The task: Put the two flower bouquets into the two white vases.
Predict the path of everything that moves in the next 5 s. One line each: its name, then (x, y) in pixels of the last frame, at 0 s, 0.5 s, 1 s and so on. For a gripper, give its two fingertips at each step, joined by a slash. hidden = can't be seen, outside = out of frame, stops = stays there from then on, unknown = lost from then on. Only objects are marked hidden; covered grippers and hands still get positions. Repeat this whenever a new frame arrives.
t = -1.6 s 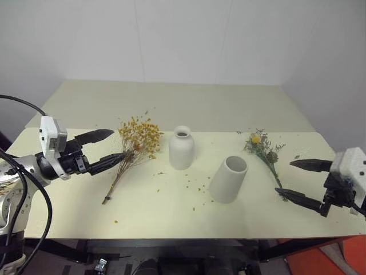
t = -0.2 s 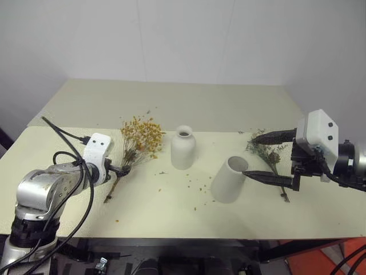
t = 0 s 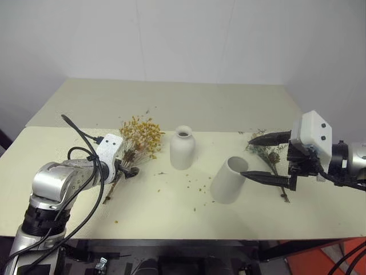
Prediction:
yellow dried flower bouquet: (135, 151) (126, 126) (117, 101) (107, 40) (136, 22) (162, 34) (172, 46) (182, 57) (191, 76) (199, 92) (205, 104)
left gripper: (120, 170)/(138, 171) (116, 149)/(129, 150) (112, 127)/(119, 128) (113, 68)/(118, 70) (149, 44)/(153, 45) (174, 59)/(177, 60) (182, 74)/(185, 76) (189, 89)/(192, 91) (190, 103)/(193, 108) (187, 111)/(191, 122) (180, 120)/(184, 136)
right gripper: (248, 143)/(240, 173) (251, 142)/(242, 172) (253, 141)/(243, 170) (255, 131)/(241, 160) (255, 125)/(236, 153) (255, 125)/(234, 152) (257, 125)/(236, 152) (259, 125)/(237, 152) stops

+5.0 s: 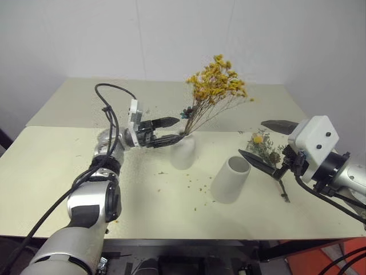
yellow dried flower bouquet: (205, 104) (194, 106) (183, 108) (176, 109) (175, 109) stops
green bouquet with pine cone: (267, 157) (267, 157) (267, 157) (267, 157) (267, 157) (266, 156) (264, 154) (320, 57) (311, 47) (272, 66) (250, 87)
left gripper: (180, 120)/(184, 136) (183, 126)/(185, 146) (186, 132)/(187, 156) (194, 134)/(194, 160) (207, 137)/(206, 164) (206, 140)/(206, 167) (206, 139)/(206, 166) (206, 137)/(206, 163) (202, 136)/(203, 162) (199, 139)/(199, 165) (197, 139)/(198, 164)
right gripper: (261, 123)/(238, 150) (272, 133)/(251, 154) (282, 143)/(264, 158) (286, 154)/(270, 165) (277, 162)/(261, 170) (270, 166)/(265, 168) (273, 162)/(271, 164) (311, 86)/(307, 89) (295, 77)/(291, 78) (259, 102)/(255, 104) (243, 121)/(239, 123)

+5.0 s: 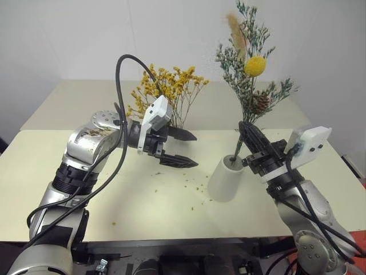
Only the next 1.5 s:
green bouquet with pine cone: (250, 87) (242, 98) (234, 110) (229, 117)
right gripper: (243, 121)/(239, 123) (251, 131)/(238, 136) (259, 140)/(238, 149) (266, 148)/(239, 161)

